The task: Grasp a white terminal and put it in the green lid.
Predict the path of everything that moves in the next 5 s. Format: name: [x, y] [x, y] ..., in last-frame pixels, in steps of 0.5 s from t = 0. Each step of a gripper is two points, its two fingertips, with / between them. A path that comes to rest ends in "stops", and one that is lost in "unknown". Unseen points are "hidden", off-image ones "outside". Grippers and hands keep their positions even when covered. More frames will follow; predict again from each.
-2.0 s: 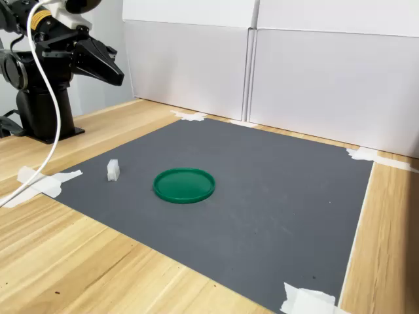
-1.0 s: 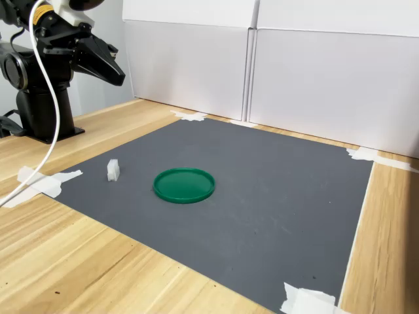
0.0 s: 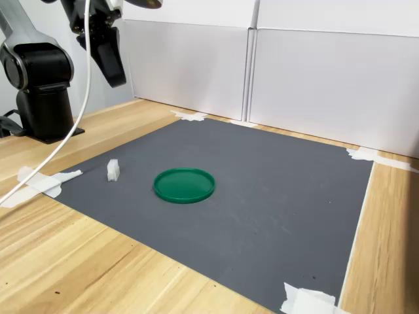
black robot gripper: [118, 84]/[120, 82] [116, 96]/[118, 93] [119, 103]/[121, 100] [123, 112]/[126, 107] [114, 121]/[118, 111] [110, 139]/[115, 127] [109, 160]/[113, 146] [108, 175]/[112, 160] [110, 180]/[114, 166] [113, 179]/[115, 168] [113, 178]/[115, 170]

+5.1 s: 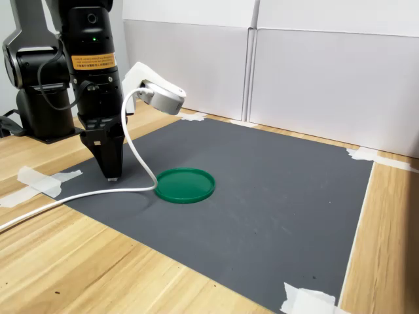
white terminal block: [113, 170] [130, 159] [158, 147] [180, 158] [186, 166] [186, 171] [193, 173] stops
black robot gripper: [113, 177]/[115, 171] [131, 165]/[132, 160] [159, 152]/[160, 146] [182, 163]/[180, 158] [188, 171]/[186, 166] [188, 176]/[185, 169] [196, 165]/[189, 155] [202, 130]/[195, 122] [188, 68]/[183, 64] [147, 11]/[144, 9] [129, 35]/[126, 34]

